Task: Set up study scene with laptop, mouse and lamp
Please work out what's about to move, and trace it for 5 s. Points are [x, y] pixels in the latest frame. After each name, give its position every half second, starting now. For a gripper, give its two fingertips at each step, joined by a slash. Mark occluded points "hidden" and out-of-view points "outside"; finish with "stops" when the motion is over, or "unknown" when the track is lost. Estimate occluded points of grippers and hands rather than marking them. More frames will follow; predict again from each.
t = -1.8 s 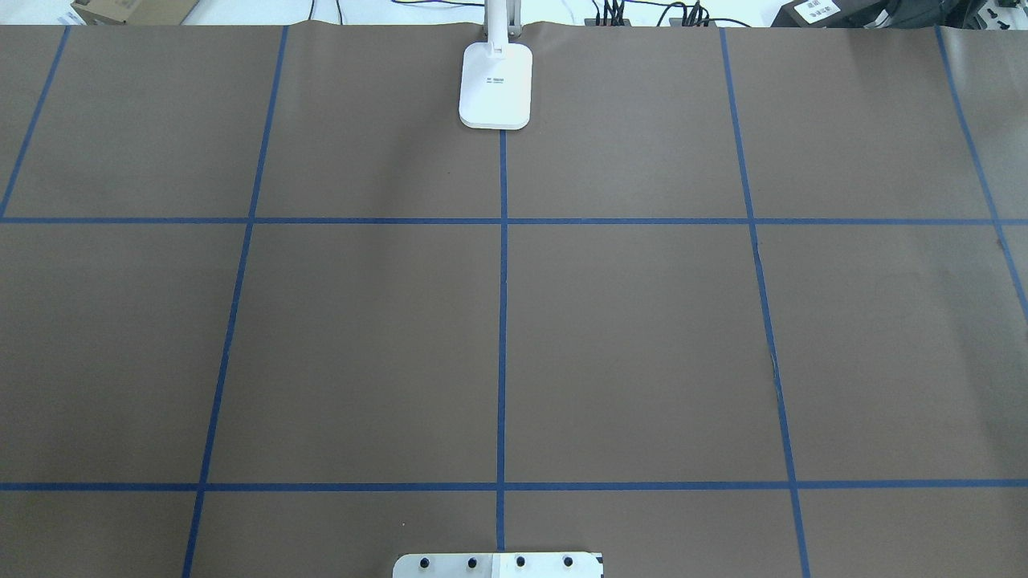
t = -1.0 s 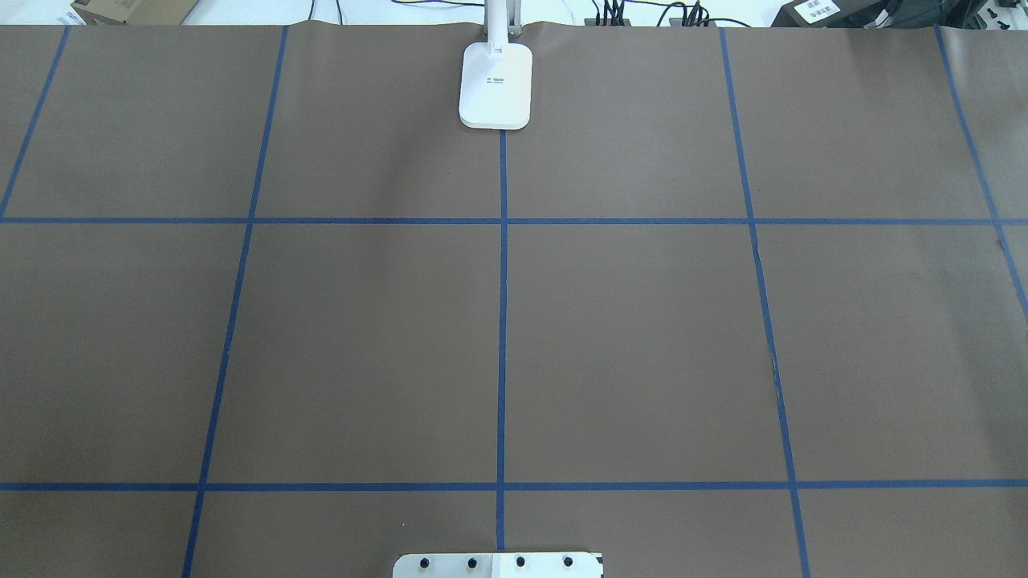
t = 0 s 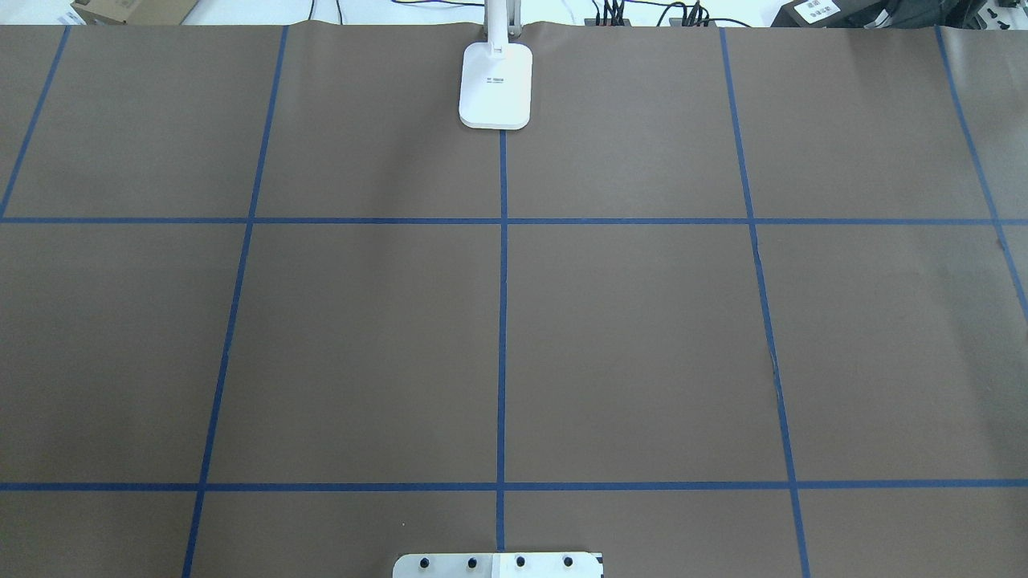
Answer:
open grey laptop: hidden hidden hidden hidden hidden [71, 162] [174, 158] [292, 191] [334, 229] [354, 242] [379, 220]
robot's left gripper: outside outside outside outside outside outside [10, 35]/[10, 32] [173, 91]/[173, 87] [248, 130]/[249, 127] [309, 141]/[309, 138] [344, 121]/[344, 118]

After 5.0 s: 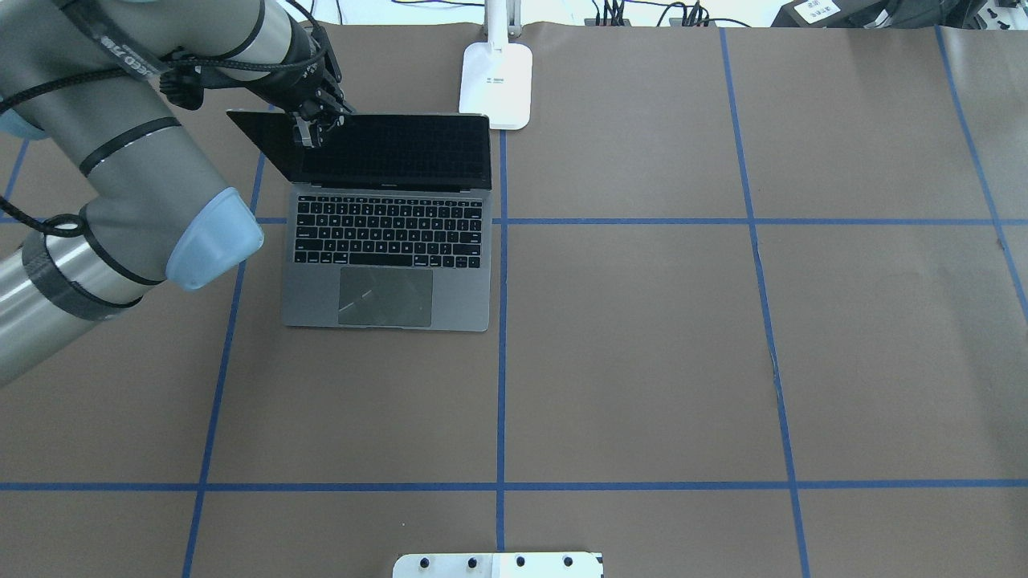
robot's left gripper: [347, 119]/[347, 116] [369, 112]/[369, 109] [376, 125]/[376, 122] [373, 144]/[374, 103] [360, 142]/[362, 73] [254, 193]/[288, 124] [40, 212]/[103, 164] outside outside outside outside

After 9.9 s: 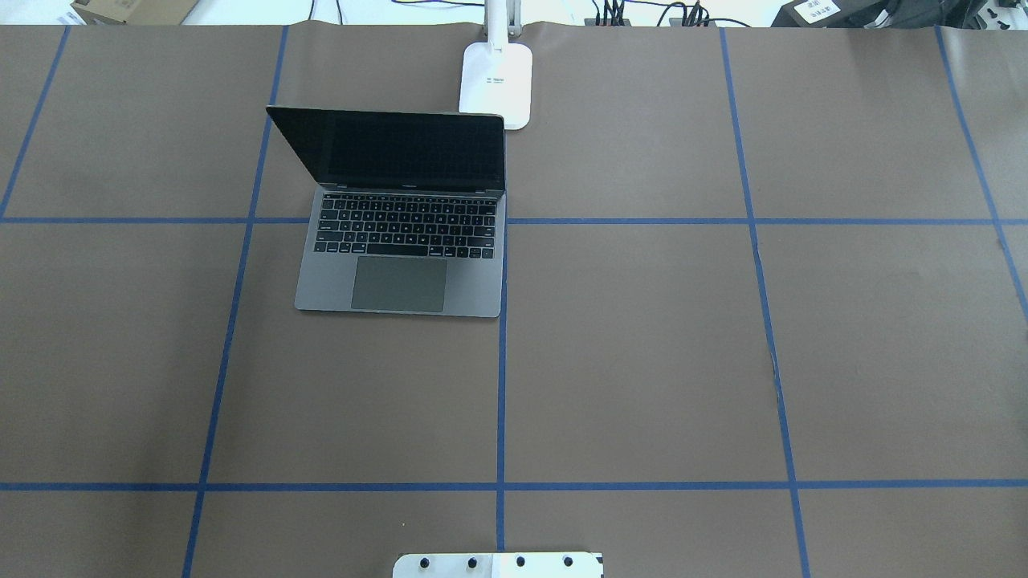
black mouse pad: hidden [1013, 427] [945, 337] [833, 285] [760, 264] [712, 257] [649, 257] [610, 252] [608, 252] [618, 255] [628, 258]
robot's right gripper: outside outside [1000, 297]/[1000, 297] [861, 239]/[861, 239] [769, 216]/[769, 217] [710, 213]/[710, 213] [628, 222]/[628, 223] [586, 214]/[586, 214] [612, 223]/[612, 224] [642, 208]/[642, 208] [642, 208]/[642, 208]

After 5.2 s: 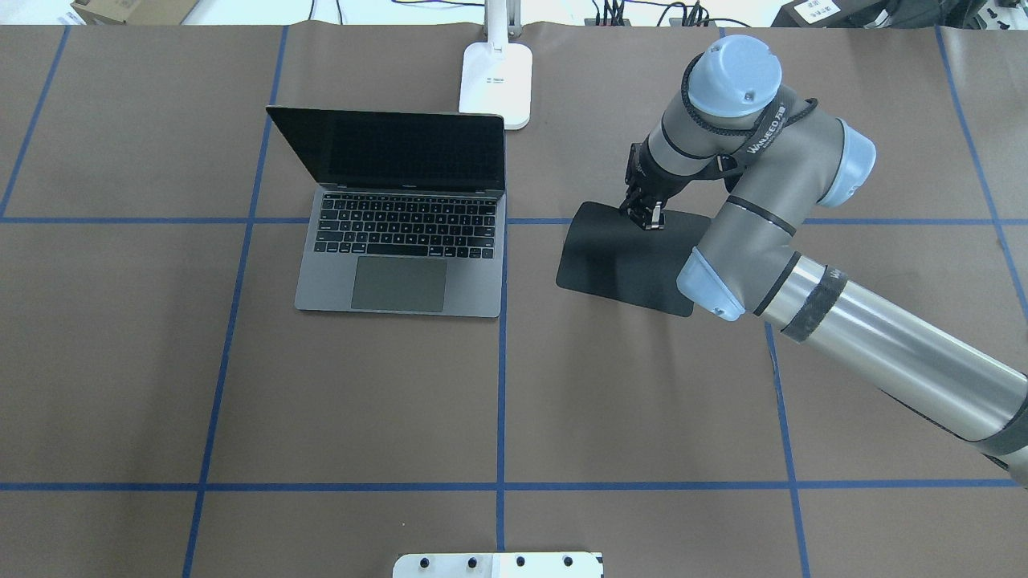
black mouse pad: [631, 258] [609, 262] [591, 257] stops
robot's right gripper: [627, 215]/[627, 215] [591, 226]/[591, 226] [576, 217]/[576, 217] [571, 211]/[571, 211] [574, 211]/[574, 213] [569, 184]/[567, 224] [586, 163]/[604, 220] [653, 158]/[697, 200] [786, 152]/[844, 176] [952, 177]/[1015, 182] outside

